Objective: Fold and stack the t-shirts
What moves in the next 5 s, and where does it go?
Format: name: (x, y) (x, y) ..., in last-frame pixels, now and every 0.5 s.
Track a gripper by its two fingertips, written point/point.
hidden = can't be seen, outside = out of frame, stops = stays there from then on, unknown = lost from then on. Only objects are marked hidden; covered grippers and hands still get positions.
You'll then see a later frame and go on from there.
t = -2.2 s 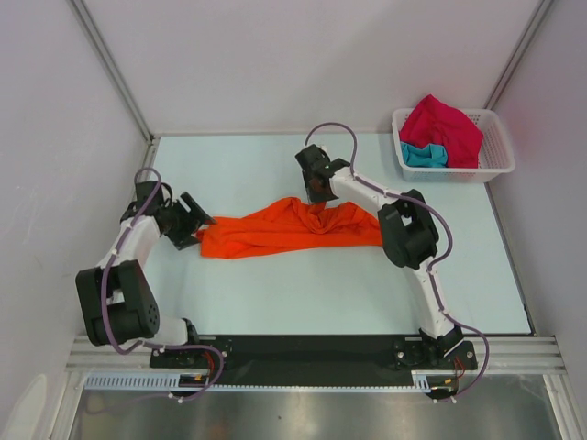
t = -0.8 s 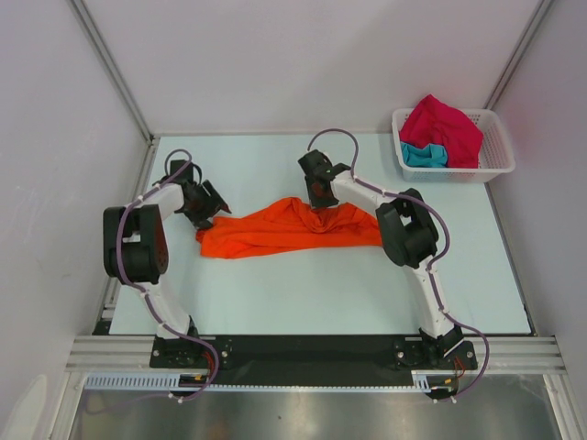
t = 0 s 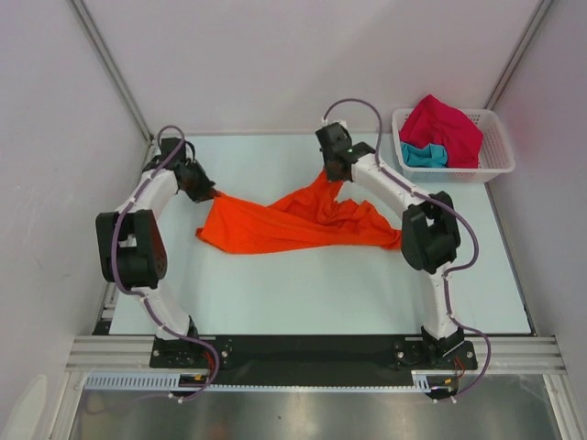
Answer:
orange t-shirt: (293, 222) (307, 185) (322, 196) (326, 218) (315, 226) (310, 228) (310, 228) (310, 228) (310, 228) (311, 228) (315, 186)
robot's left gripper: (218, 196)/(218, 196) (188, 155)/(188, 155) (181, 175)/(194, 164) (193, 183)/(207, 169) (265, 201)/(277, 189) (288, 194)/(299, 182) (295, 201)/(307, 190) (286, 202)/(300, 192) (290, 204)/(302, 194) (299, 204)/(299, 204) (256, 138)/(256, 138)
robot's right gripper: (339, 176)/(339, 176) (368, 118)/(368, 118) (388, 118)/(388, 118) (376, 137)/(376, 137) (358, 158)/(358, 158) (359, 161)/(359, 161) (362, 163)/(362, 163) (360, 164)/(360, 164) (361, 163)/(361, 163) (362, 165)/(362, 165) (388, 137)/(388, 137)

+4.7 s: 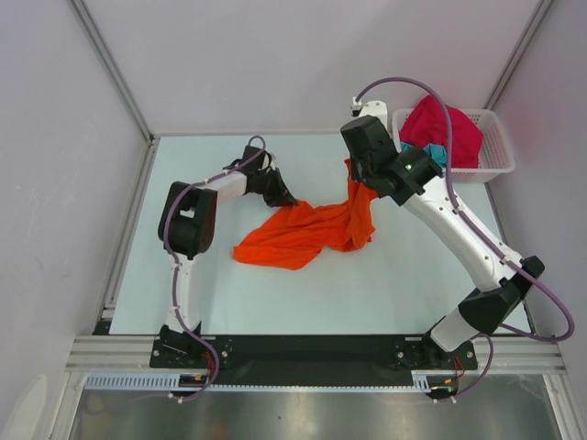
orange t-shirt: (311, 228) (316, 168) (303, 158) (289, 187) (277, 177) (264, 173) (256, 209) (287, 209) (295, 216) stops
robot's left gripper: (297, 203)/(297, 203) (219, 106)/(219, 106) (152, 101)/(152, 101) (157, 110)/(157, 110) (147, 98)/(147, 98) (87, 98)/(87, 98) (135, 104)/(135, 104) (182, 149)/(182, 149) (192, 162)/(192, 162) (192, 175)/(204, 159) (188, 217)/(202, 202)
robot's right gripper: (365, 164)/(365, 164) (395, 129)/(395, 129) (461, 119)/(461, 119) (456, 105)/(456, 105) (422, 105)/(422, 105) (420, 109)/(420, 109) (423, 80)/(423, 80) (369, 136)/(369, 136) (356, 138)/(356, 138) (367, 141)/(389, 141) (343, 180)/(366, 177)

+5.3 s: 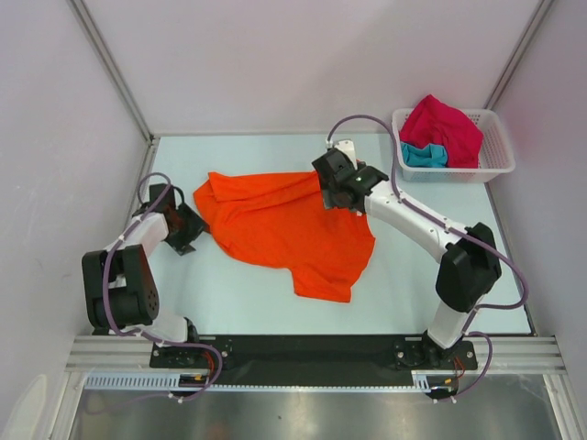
robot's left gripper: (194, 248)/(208, 232) (203, 245)/(214, 230) (216, 232)/(216, 232) (212, 224)/(212, 224) (206, 231)/(213, 222) (199, 241)/(208, 231) (193, 252)/(201, 241) (198, 251)/(206, 240) (201, 243)/(208, 232) (202, 225)/(208, 217) (212, 227)/(218, 219)

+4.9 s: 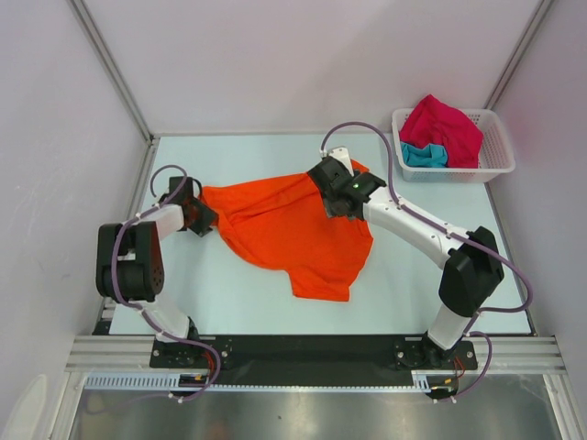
orange t-shirt: (299, 223) (299, 223) (298, 223) (301, 221) (297, 222) (296, 222) (296, 222) (293, 213) (284, 200) (272, 187) (277, 156)
robot's left gripper: (211, 228)/(217, 220) (216, 221)/(216, 220) (213, 217)/(213, 217) (196, 201)/(196, 201) (199, 227)/(199, 227) (200, 227)/(200, 227) (200, 227)/(200, 227) (196, 218)/(196, 218) (172, 191)/(172, 191) (175, 118)/(175, 118) (198, 104)/(198, 104)
robot's right gripper: (338, 208)/(356, 203) (339, 207)/(357, 203) (341, 207)/(359, 203) (335, 224)/(353, 219) (327, 267)/(346, 263) (319, 295)/(338, 290) (334, 303)/(337, 302) (332, 274)/(332, 274) (349, 207)/(349, 207) (387, 106)/(387, 106) (407, 84)/(407, 84)

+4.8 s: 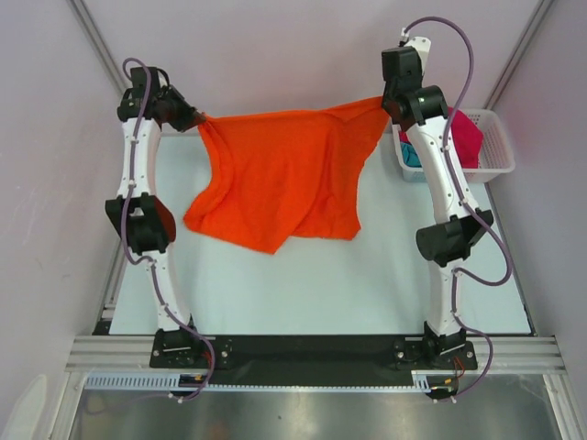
orange t-shirt: (283, 172) (267, 128) (278, 190) (280, 192) (277, 164) (280, 123) (293, 107) (293, 188) (290, 212) (290, 221) (292, 235)
robot's left gripper: (203, 117)/(203, 117) (139, 58)/(139, 58) (198, 192)/(198, 192) (187, 141)/(187, 141) (182, 116)/(182, 116) (196, 83)/(196, 83) (171, 57)/(171, 57) (204, 198)/(204, 198) (206, 222)/(206, 222) (208, 239)/(208, 239) (200, 267)/(217, 247)
robot's right gripper: (401, 99)/(401, 99) (423, 43)/(423, 43) (383, 190)/(383, 190) (397, 159)/(397, 159) (392, 116)/(392, 116) (424, 81)/(424, 81) (461, 54)/(461, 54) (387, 217)/(387, 217) (396, 249)/(396, 249) (388, 265)/(388, 265) (381, 271)/(392, 272)

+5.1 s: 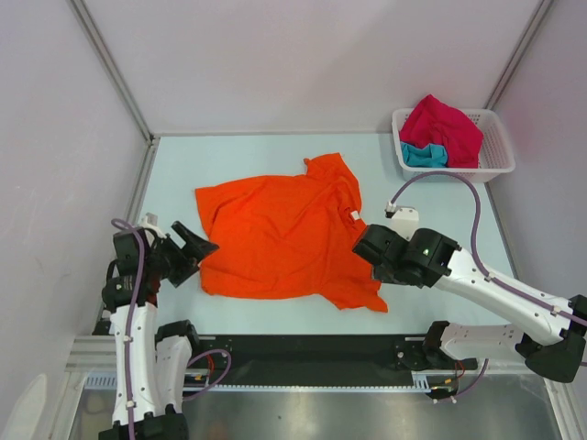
robot's left gripper: (198, 266)/(216, 246) (194, 235)/(211, 212) (195, 222)/(213, 203) (195, 227)/(213, 211) (196, 231)/(214, 215) (197, 232)/(214, 215) (196, 232)/(214, 215) (197, 234)/(215, 217) (198, 236)/(216, 219) (207, 261)/(224, 240) (221, 282)/(244, 265)
robot's right gripper: (380, 270)/(394, 272) (376, 246)/(393, 247) (347, 158)/(359, 162) (336, 146)/(345, 151) (339, 157)/(348, 162) (337, 155)/(345, 160) (339, 161)/(339, 161) (366, 156)/(366, 156) (367, 144)/(377, 149) (360, 174)/(373, 177) (367, 251)/(380, 253)

